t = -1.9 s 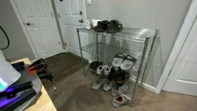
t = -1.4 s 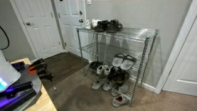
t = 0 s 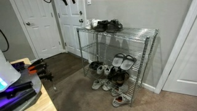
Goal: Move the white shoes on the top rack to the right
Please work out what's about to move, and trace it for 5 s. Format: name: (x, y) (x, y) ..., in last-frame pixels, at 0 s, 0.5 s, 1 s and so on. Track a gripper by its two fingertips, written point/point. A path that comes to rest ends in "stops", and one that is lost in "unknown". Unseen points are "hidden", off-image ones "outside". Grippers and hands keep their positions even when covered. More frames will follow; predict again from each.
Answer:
gripper: (74, 4)/(67, 5) (81, 13)/(74, 14) (81, 16)/(75, 17) (83, 17)/(77, 18) (89, 13)/(84, 14) (91, 13)/(85, 14) (91, 14)/(86, 15) (95, 18)/(91, 19) (98, 20)/(94, 21) (97, 18)/(93, 20) (96, 19)/(92, 21)

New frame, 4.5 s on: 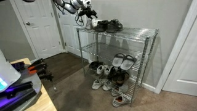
gripper: (97, 18)/(93, 19) (96, 19)/(92, 21) (94, 21)/(90, 22) (94, 21)/(90, 22) (94, 22)/(92, 23) (93, 22)/(92, 23) (93, 20)/(92, 20) (92, 16)/(92, 16) (89, 18)/(89, 18) (88, 19)/(87, 19) (89, 19)/(85, 21)

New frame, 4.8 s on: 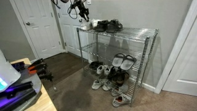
white sneaker: (87, 25) (86, 25) (86, 25) (86, 25) (86, 24) (84, 22) (87, 19) (90, 12) (97, 10) (104, 7) (111, 5)
gripper: (89, 19)/(86, 20) (89, 19)/(84, 22) (89, 22)/(85, 24) (88, 24)/(86, 24) (86, 22)/(86, 22) (84, 19)/(84, 19) (89, 13)/(89, 13) (93, 7)/(93, 7) (96, 3)/(95, 3) outside outside

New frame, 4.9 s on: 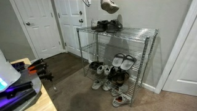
white sneaker: (110, 6) (116, 5) (119, 6) (121, 10) (123, 15) (123, 22) (123, 30) stops
gripper: outside outside outside (118, 0)/(118, 0) (118, 4)/(118, 4) (119, 9)/(118, 9) (119, 10)/(119, 10) (111, 12)/(110, 10) (100, 14)/(97, 13) (94, 19)/(91, 19) (94, 18)/(90, 18)

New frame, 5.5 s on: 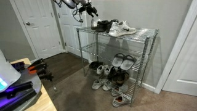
white sneaker: (96, 24) (96, 24) (96, 24) (96, 24) (96, 23) (97, 16) (104, 7) (115, 3) (120, 1) (124, 0) (127, 2)
gripper: (98, 16)/(94, 17) (99, 19)/(95, 20) (99, 20)/(96, 21) (98, 21)/(97, 22) (97, 21)/(97, 21) (97, 13)/(96, 13) outside outside outside outside outside

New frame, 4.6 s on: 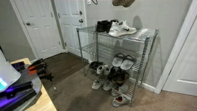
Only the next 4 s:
white sneaker: (122, 30) (122, 30) (122, 30) (122, 30) (120, 29) (118, 29) stops
white sneaker: (123, 0) (128, 3) (138, 8) (143, 14) (140, 23) (136, 30) stops
gripper: outside outside outside (140, 5)/(140, 5) (139, 8)/(139, 8) (138, 7)/(138, 7) (135, 3)/(135, 4) (133, 1)/(133, 2) (133, 1)/(133, 2)

